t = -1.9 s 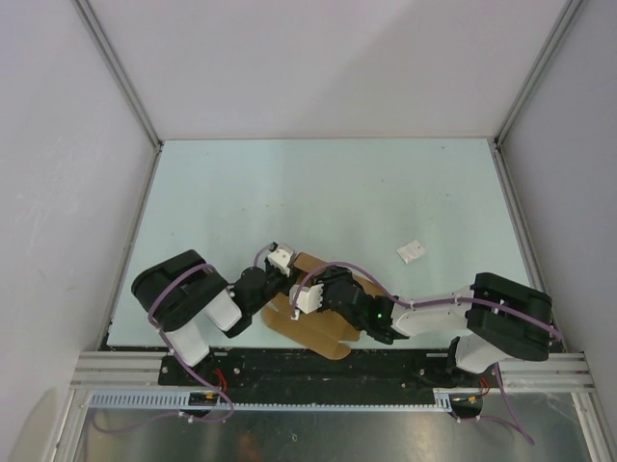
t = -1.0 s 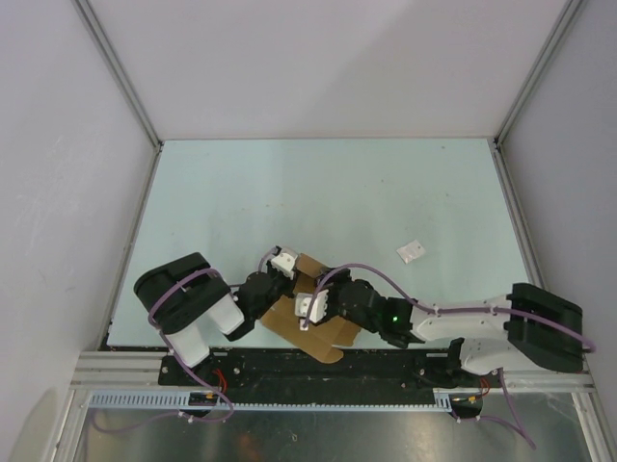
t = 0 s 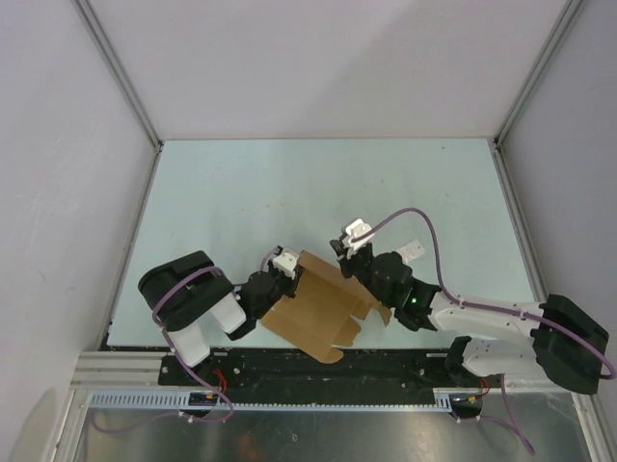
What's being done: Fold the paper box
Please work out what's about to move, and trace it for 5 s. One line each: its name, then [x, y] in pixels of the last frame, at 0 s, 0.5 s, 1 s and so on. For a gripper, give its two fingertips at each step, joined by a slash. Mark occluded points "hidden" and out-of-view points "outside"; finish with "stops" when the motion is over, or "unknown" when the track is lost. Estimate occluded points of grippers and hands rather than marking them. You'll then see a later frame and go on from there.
robot's left gripper: [300, 265]/[304, 267] [300, 266]/[303, 267] [300, 266]/[302, 267] [288, 268]/[298, 274] [286, 249]/[297, 255] [280, 238]/[292, 245] [308, 237]/[315, 242] [311, 243]/[313, 244] [311, 248]/[311, 248] stops
robot's right gripper: [331, 242]/[331, 242] [312, 255]/[312, 255] [307, 259]/[307, 259] [308, 257]/[308, 257] [344, 239]/[355, 236] [370, 264]/[390, 264] [377, 277]/[398, 277] [378, 282]/[400, 281] [377, 287]/[395, 286] [377, 291]/[388, 289] [376, 295]/[386, 293]

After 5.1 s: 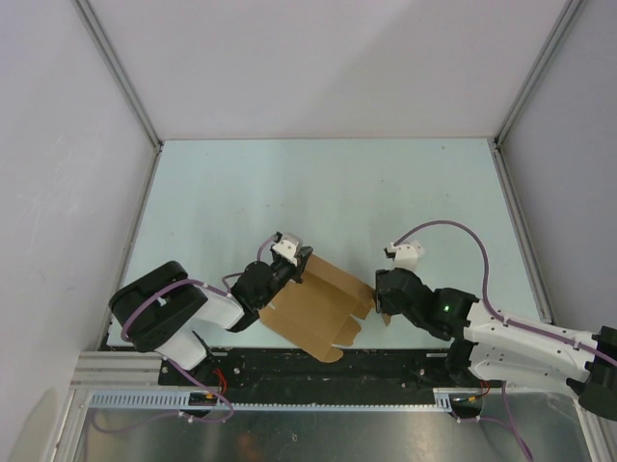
brown cardboard box blank: [319, 305] [319, 305] [314, 305] [314, 301] [314, 294] [313, 287] [311, 282] [309, 279] stops
robot's left gripper: [311, 248]/[312, 248] [311, 248]/[312, 248] [310, 248]/[311, 248] [308, 250]/[308, 251] [302, 248]/[304, 249] [301, 250]/[302, 251] [298, 251]/[298, 252] [294, 250]/[295, 251] stops
robot's right gripper: [375, 296]/[387, 294] [381, 303]/[385, 302] [384, 296]/[384, 296] [382, 282]/[382, 282] [374, 260]/[374, 260] [363, 246]/[363, 246] [356, 238]/[356, 238] [341, 226]/[341, 226] [337, 225]/[338, 225] [339, 232]/[346, 229] [340, 238]/[354, 233]

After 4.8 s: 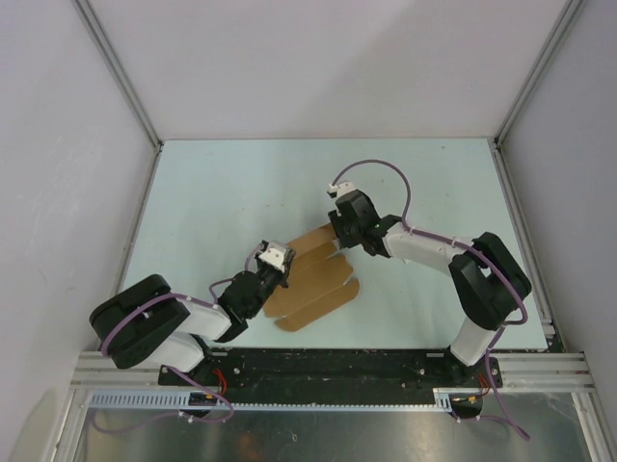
brown cardboard box blank: [306, 277] [306, 277] [306, 277] [306, 277] [306, 276] [306, 276] [303, 278] [299, 280] [298, 281] [292, 284] [291, 285]
robot's right gripper: [340, 237]/[349, 234] [351, 231]/[361, 228] [338, 250]/[348, 248] [335, 244]/[344, 243] [329, 244]/[339, 242] [328, 245]/[335, 244] [327, 247]/[332, 246] [325, 250]/[326, 250] [323, 248]/[324, 248] stops

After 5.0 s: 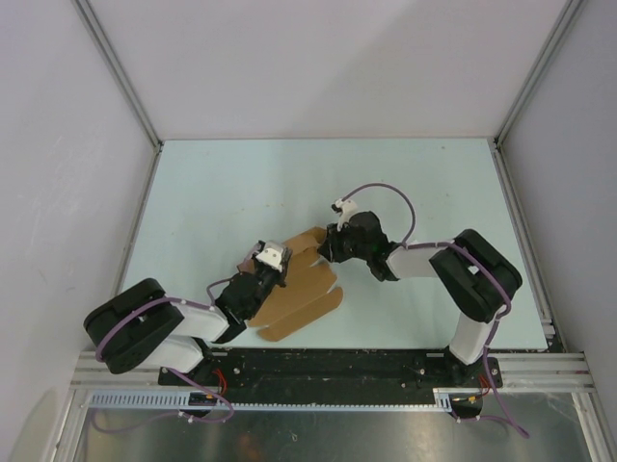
brown cardboard box blank: [291, 285] [291, 285] [291, 285] [291, 285] [293, 282] [295, 276] [301, 273] [304, 273] [309, 267] stops
robot's left gripper: [289, 249]/[291, 250] [288, 248]/[290, 249] [288, 249]/[290, 250] [288, 249]/[290, 250] [285, 246]/[287, 248] [271, 240]/[275, 241] [270, 241]/[274, 242] [272, 241]/[276, 242] [276, 242]/[280, 243] [277, 243]/[281, 244] [268, 229]/[278, 230]
robot's right gripper: [319, 249]/[323, 247] [330, 235]/[347, 227] [330, 243]/[347, 231] [323, 238]/[336, 227] [325, 234]/[327, 233] [333, 233]/[333, 233] [347, 229]/[347, 229] [350, 231]/[350, 231] [349, 222]/[349, 222] stops

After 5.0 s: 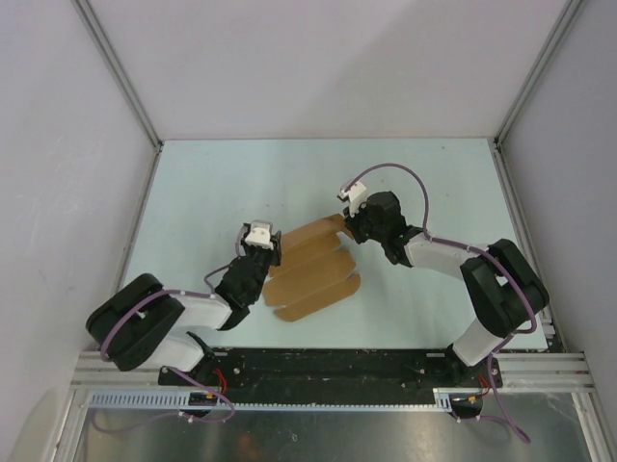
robot's right gripper: [347, 224]/[347, 224] [347, 227]/[347, 227] [344, 232]/[351, 227] [340, 237]/[345, 235] [333, 243]/[342, 241] [336, 240]/[347, 239] [334, 241]/[339, 240] [328, 245]/[332, 244] [321, 252]/[327, 249] stops

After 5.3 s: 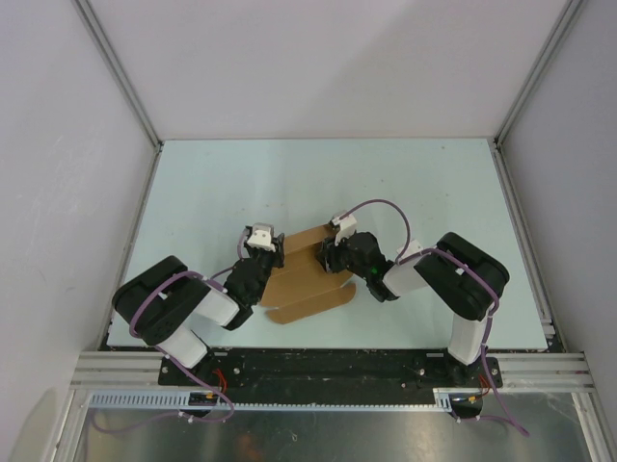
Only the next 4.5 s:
robot's right gripper: [316, 255]/[324, 250] [313, 256]/[322, 251] [312, 257]/[321, 252] [322, 253]/[331, 247] [347, 236]/[347, 236] [337, 233]/[337, 233] [330, 237]/[330, 237] [328, 239]/[328, 239] [341, 226]/[355, 220] [349, 226]/[361, 220]

